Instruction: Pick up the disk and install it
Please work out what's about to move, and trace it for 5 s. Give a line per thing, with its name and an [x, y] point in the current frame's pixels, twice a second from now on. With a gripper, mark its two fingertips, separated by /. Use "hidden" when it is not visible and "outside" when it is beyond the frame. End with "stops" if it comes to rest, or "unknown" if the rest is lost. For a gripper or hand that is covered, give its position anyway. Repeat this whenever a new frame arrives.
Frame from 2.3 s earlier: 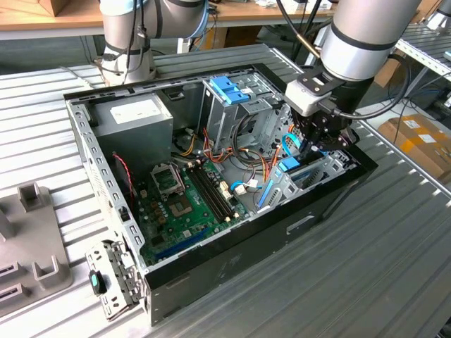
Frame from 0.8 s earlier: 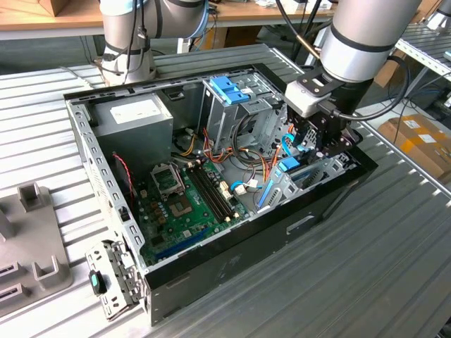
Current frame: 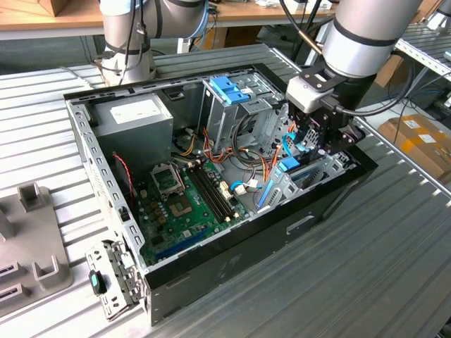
gripper: [301, 141]/[316, 155] [305, 133]/[321, 148] [308, 129]/[324, 143] [308, 129]/[324, 143] [309, 129]/[325, 143] [310, 128]/[326, 142] [310, 128]/[326, 142] [309, 129]/[325, 143] [305, 131]/[321, 145] [299, 134]/[315, 149] [298, 134]/[314, 149]

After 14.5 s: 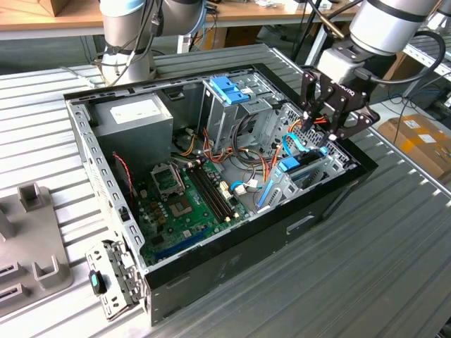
gripper: [308, 130]/[323, 143] [309, 130]/[325, 142] [311, 129]/[327, 141] [312, 129]/[329, 140] [312, 128]/[330, 139] stops

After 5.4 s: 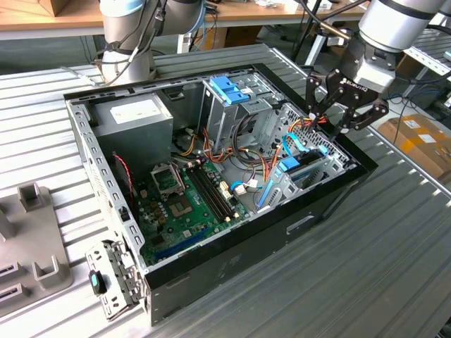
gripper: [313, 128]/[332, 136] [313, 129]/[332, 136] [313, 129]/[332, 135] [313, 130]/[332, 134] [313, 130]/[332, 133] [314, 130]/[332, 133] [315, 130]/[334, 132] [318, 129]/[337, 131] [320, 128]/[338, 130] stops

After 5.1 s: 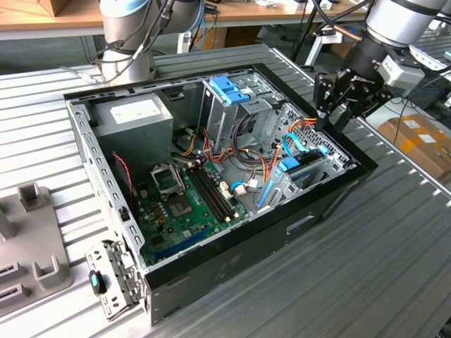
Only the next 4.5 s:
gripper: [320, 125]/[338, 127] [319, 123]/[337, 125] [317, 120]/[335, 122] [316, 117]/[333, 119] [315, 115]/[332, 118] [316, 116]/[333, 118] [317, 116]/[334, 119] [317, 116]/[334, 119] [319, 117]/[332, 119] [321, 118]/[330, 119]

